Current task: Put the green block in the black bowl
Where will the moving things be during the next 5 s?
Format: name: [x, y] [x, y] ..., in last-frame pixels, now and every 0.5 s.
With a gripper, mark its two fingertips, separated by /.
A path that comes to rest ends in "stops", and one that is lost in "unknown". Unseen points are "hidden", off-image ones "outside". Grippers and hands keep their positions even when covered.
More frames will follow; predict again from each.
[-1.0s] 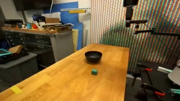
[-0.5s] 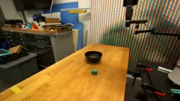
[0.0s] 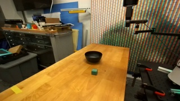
gripper: [128, 26]/[127, 27] [127, 27]/[126, 28] [118, 32]/[118, 34] [111, 38]/[111, 42] [104, 45]/[104, 50] [100, 52]/[100, 58] [97, 57]/[96, 64] [97, 62]/[96, 69] [97, 65]/[96, 72] [96, 66]/[94, 73] [95, 68]/[94, 74]

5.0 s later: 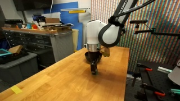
green block: [94, 72] [94, 71] [91, 67] [89, 62] [89, 55] [89, 50] [90, 51] [90, 53] [90, 55] [90, 57] [90, 57]
gripper: [95, 68]/[94, 74] [94, 70]/[93, 73] [92, 68]/[91, 71] [88, 60]/[87, 63] [87, 52]/[85, 54] [89, 49]/[87, 50] [91, 51]/[88, 52] [91, 55]/[88, 56] [91, 56]/[86, 58] [93, 53]/[86, 55] [94, 48]/[86, 50]

